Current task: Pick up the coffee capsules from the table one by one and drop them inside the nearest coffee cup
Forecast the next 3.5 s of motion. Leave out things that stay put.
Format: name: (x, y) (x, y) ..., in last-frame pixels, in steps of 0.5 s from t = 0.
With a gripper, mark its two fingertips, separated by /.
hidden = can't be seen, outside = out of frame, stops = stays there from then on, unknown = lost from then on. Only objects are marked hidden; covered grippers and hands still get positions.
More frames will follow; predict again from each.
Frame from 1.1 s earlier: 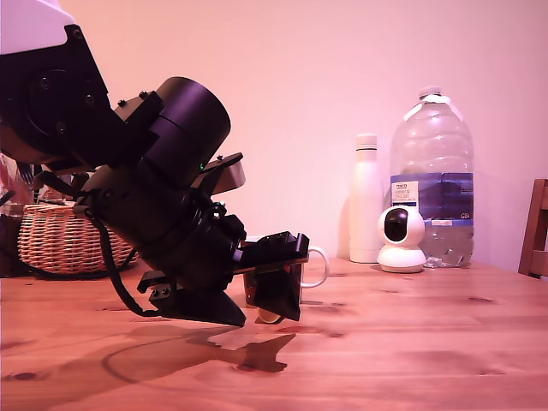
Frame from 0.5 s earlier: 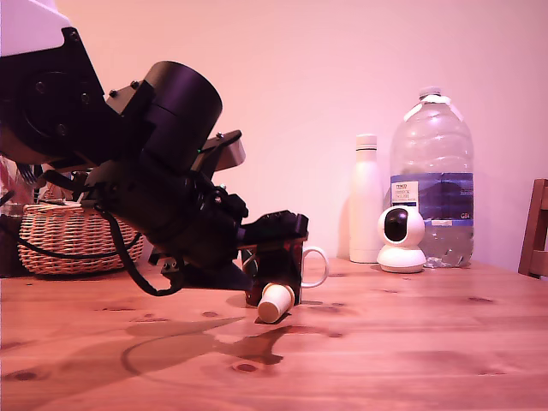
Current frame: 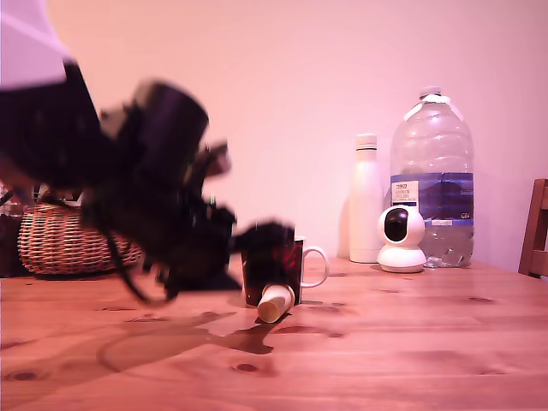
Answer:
white coffee capsule: (276, 303) (276, 303) (273, 301) (263, 266) (252, 223) (242, 187) (238, 175) (235, 163)
gripper: (245, 286)/(289, 280) (254, 305)/(294, 301) (261, 313)/(278, 312) (258, 311)/(275, 312) (241, 251)/(258, 250) (224, 200)/(241, 198) (218, 174)/(235, 171) (219, 172)/(236, 169)

